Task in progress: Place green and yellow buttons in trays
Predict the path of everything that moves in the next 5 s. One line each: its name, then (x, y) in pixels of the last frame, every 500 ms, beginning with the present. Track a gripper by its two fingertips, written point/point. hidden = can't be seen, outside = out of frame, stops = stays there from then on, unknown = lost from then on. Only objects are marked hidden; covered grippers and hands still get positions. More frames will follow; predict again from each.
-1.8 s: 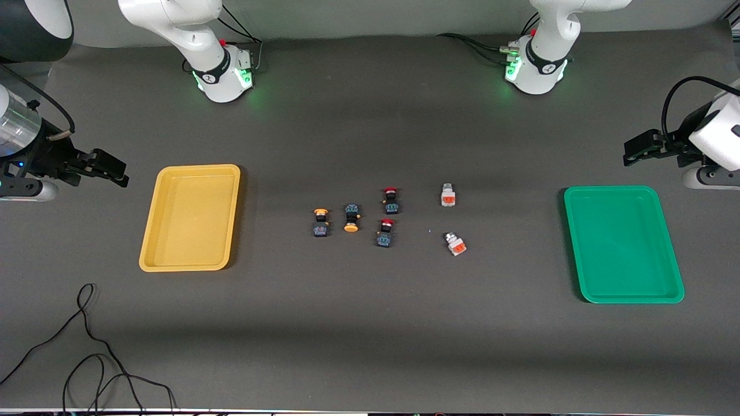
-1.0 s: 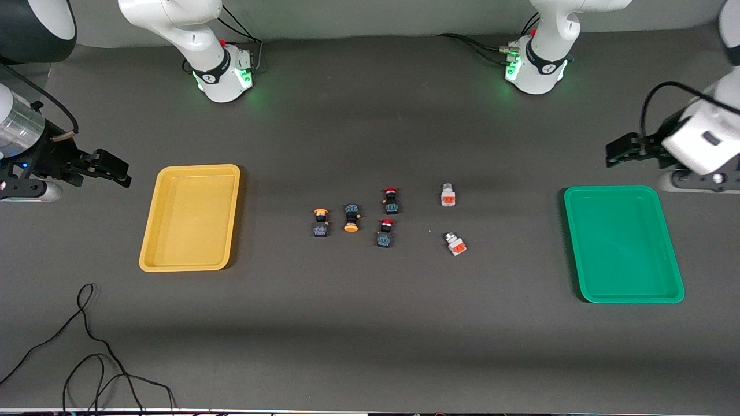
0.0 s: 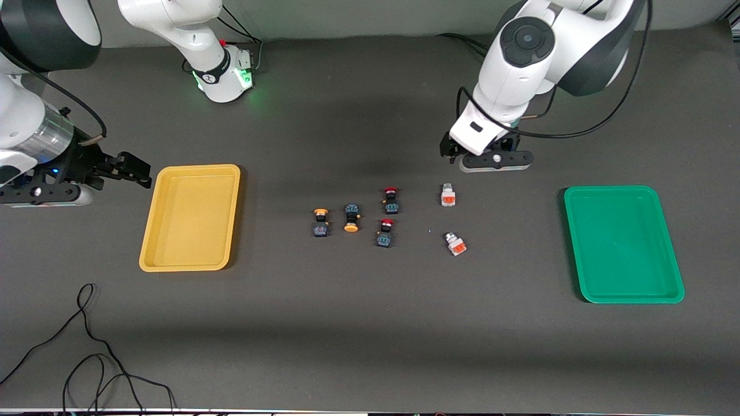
white button with orange base: (447, 195) (447, 195) hidden hidden (466, 194) (557, 196) (605, 217) (597, 232) stops
black button with yellow cap: (320, 222) (320, 222) (320, 222) (320, 222) (320, 222) (320, 222) (320, 222) (319, 225) (274, 229) (249, 226) (224, 222)
robot's left gripper: (453, 161)/(492, 158) (439, 180)/(472, 179) (433, 193)/(463, 194) (442, 197)/(458, 198) (453, 201)/(467, 200) (544, 200)/(561, 197) (613, 220)/(629, 219) (592, 237)/(609, 237) (634, 237)/(673, 235) (537, 244)/(574, 239) (452, 235)/(486, 227)
robot's right gripper: (104, 186)/(148, 185) (118, 185)/(159, 184) (183, 195)/(221, 197) (240, 212)/(276, 214) (287, 225)/(319, 227) (298, 227)/(327, 229) (302, 226)/(327, 227) (309, 232)/(322, 232) (270, 234)/(284, 236) (228, 235)/(243, 236) (211, 230)/(225, 231)

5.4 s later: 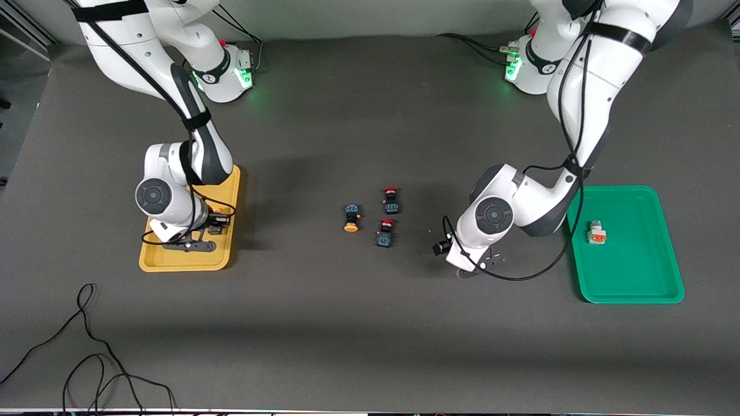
white button with orange base: hidden hidden (481, 237) (575, 226) (675, 217) (643, 231) stops
black button with yellow cap: (351, 217) (351, 217) (351, 217) (351, 217) (351, 217) (351, 217) (351, 217) (353, 218) (351, 219) (322, 223) (227, 216)
robot's left gripper: (443, 250)/(471, 240) (448, 248)/(462, 243) (469, 246)/(482, 241) (575, 222)/(592, 218) (676, 220)/(693, 220) (634, 233)/(648, 233) (669, 224)/(707, 225) outside (665, 160)/(714, 161) (612, 158)/(661, 159) (620, 158)/(669, 158)
robot's right gripper: (210, 224)/(223, 225) (197, 222)/(210, 224) (193, 220)/(213, 223) (191, 216)/(220, 221) (226, 214)/(257, 220) (291, 210)/(321, 219) (329, 214)/(357, 222) (338, 215)/(365, 222) (348, 220)/(360, 223) (315, 222)/(328, 226) (225, 217)/(239, 220)

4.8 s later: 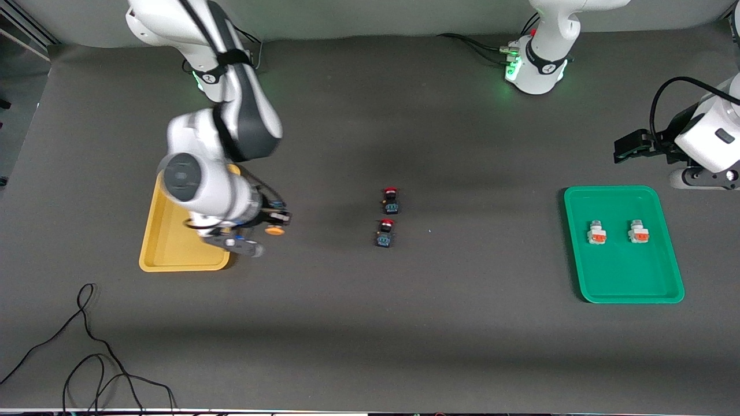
black button with yellow cap: (275, 218) (196, 214) (162, 214) (158, 216) (160, 219) (167, 221) stops
robot's right gripper: (273, 218)/(287, 221) (180, 217)/(195, 217) (155, 220)/(169, 218) (142, 219)/(155, 217) (158, 224)/(170, 222) (163, 224)/(174, 222) (159, 227)/(180, 222) (158, 230)/(182, 224) (127, 226)/(153, 222) (87, 190)/(122, 189) (46, 156)/(90, 158)

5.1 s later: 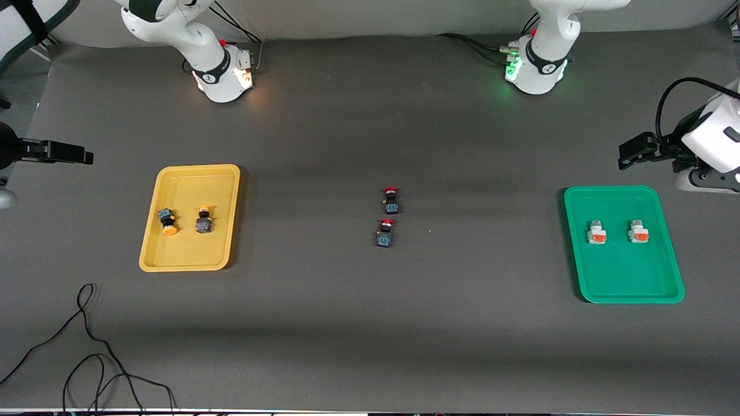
robot's right gripper: (47, 157)/(91, 158) (51, 161)/(96, 164) (68, 164)/(113, 170) (67, 170)/(111, 176) (59, 167)/(105, 170) (63, 161)/(110, 162) (65, 162)/(112, 161) (47, 169)/(95, 168) (50, 173)/(97, 172) (52, 176)/(100, 175) (46, 175)/(94, 175)

